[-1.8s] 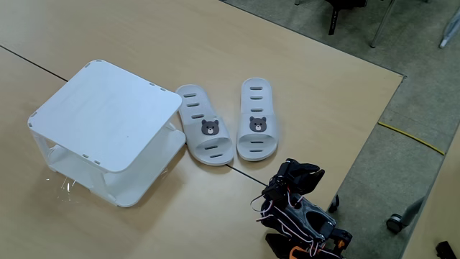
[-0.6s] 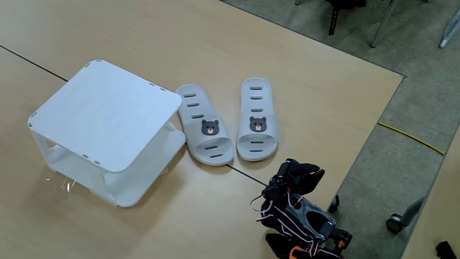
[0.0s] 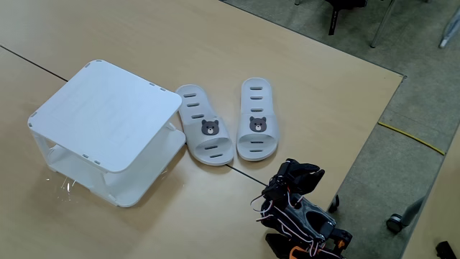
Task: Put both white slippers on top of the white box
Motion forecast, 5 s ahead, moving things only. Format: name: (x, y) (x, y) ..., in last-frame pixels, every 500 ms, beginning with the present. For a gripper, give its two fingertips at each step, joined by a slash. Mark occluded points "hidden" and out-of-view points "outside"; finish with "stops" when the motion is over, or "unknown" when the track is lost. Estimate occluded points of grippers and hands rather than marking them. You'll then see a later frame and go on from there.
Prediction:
black robot gripper: (320, 168)/(324, 171) (320, 168)/(324, 171) (320, 168)/(324, 171) (320, 168)/(324, 171) (320, 168)/(324, 171) (320, 168)/(324, 171) (320, 168)/(324, 171) (320, 168)/(324, 171) (283, 145)/(293, 148) (208, 135)/(206, 138) (211, 140)/(209, 149)

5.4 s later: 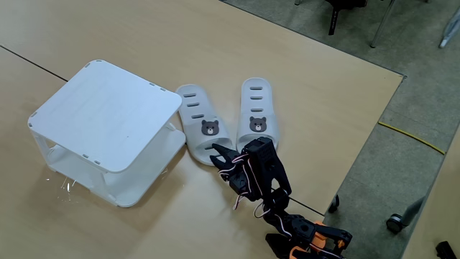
white slipper with bear face: (206, 125) (206, 125) (205, 124) (207, 105) (215, 57) (167, 80) (118, 103) (80, 122) (82, 127) (85, 132) (87, 135)
black robot gripper: (213, 145)/(211, 157) (213, 127)/(210, 141) (205, 116)/(206, 134) (212, 96)/(212, 112) (222, 51)/(220, 65) (177, 74)/(178, 87) (132, 96)/(136, 108) (98, 115)/(105, 127) (109, 120)/(114, 135) (120, 125)/(124, 142) (136, 135)/(138, 152)

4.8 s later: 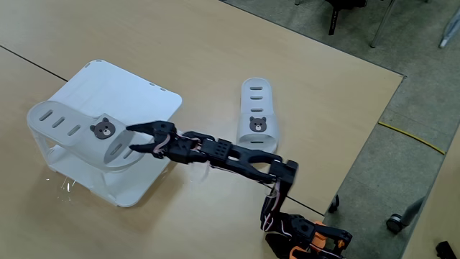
white slipper with bear face: (257, 120) (257, 120) (257, 120) (257, 120) (257, 120) (257, 120) (257, 120) (257, 120) (258, 119) (255, 116) (253, 66)
black robot gripper: (126, 128)/(129, 147) (150, 147)/(152, 160) (173, 165)/(174, 173) (206, 162)/(206, 166) (245, 137)/(243, 144) (255, 137)/(253, 148) (255, 126)/(251, 141) (251, 116)/(249, 134) (260, 109)/(255, 130) (260, 107)/(255, 125) (260, 58)/(255, 75)

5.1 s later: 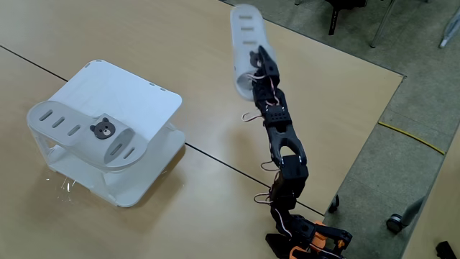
white slipper with bear face: (252, 54) (200, 53) (144, 99) (133, 94) (122, 88) (118, 90) (120, 98) (119, 99) (124, 101) stops
black robot gripper: (260, 46)/(255, 63) (215, 46)/(214, 63) (159, 86)/(167, 104) (146, 80)/(153, 98) (133, 75)/(140, 93) (127, 76)/(134, 94) (127, 83)/(134, 101) (128, 85)/(134, 104) (138, 89)/(142, 110) (165, 100)/(166, 122) (200, 115)/(194, 133)

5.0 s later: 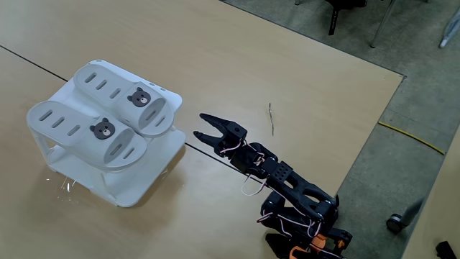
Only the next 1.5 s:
black robot gripper: (200, 115)/(194, 133) (233, 122)/(229, 124) (273, 143)/(273, 145) (313, 163)/(318, 166)

